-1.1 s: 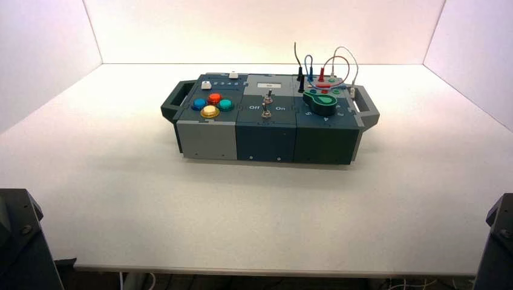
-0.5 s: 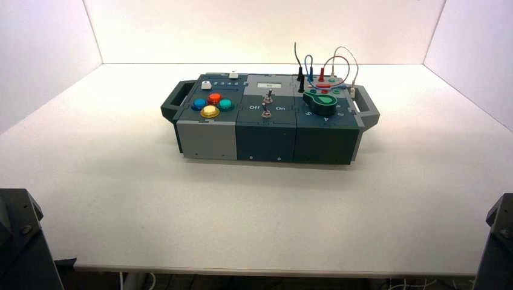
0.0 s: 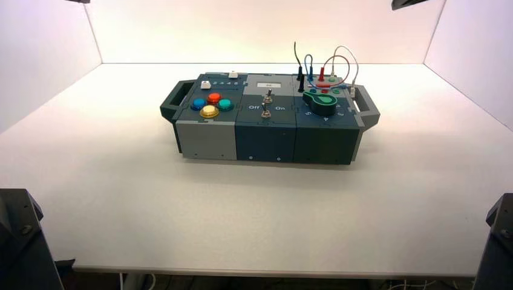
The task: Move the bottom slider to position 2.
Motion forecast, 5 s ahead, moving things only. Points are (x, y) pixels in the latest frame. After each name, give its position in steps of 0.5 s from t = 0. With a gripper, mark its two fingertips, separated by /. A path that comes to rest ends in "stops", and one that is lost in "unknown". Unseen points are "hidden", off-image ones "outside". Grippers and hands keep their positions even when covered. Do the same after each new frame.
robot's left gripper: outside (106, 17)/(106, 17) (151, 53)/(151, 53) (177, 68)/(177, 68) (190, 80)/(190, 80) (195, 79)/(195, 79) (197, 82)/(197, 82) (198, 82)/(199, 82) (201, 83)/(201, 83) stops
robot's right gripper: outside (392, 10)/(393, 10) (377, 1)/(377, 1) (378, 8)/(378, 8) (377, 6)/(378, 6) (378, 6)/(378, 6) (378, 8)/(378, 8) stops

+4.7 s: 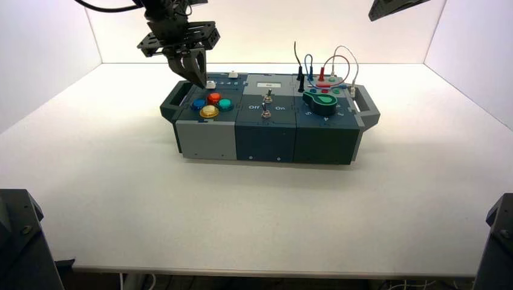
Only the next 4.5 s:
robot's left gripper: (201, 84)/(201, 84) (203, 84)/(203, 84) (201, 86)/(201, 86) (196, 79)/(196, 79) (197, 80)/(197, 80) (202, 82)/(202, 82) (203, 82)/(203, 82) (204, 82)/(204, 82) (190, 73)/(190, 73) (183, 59)/(183, 59)

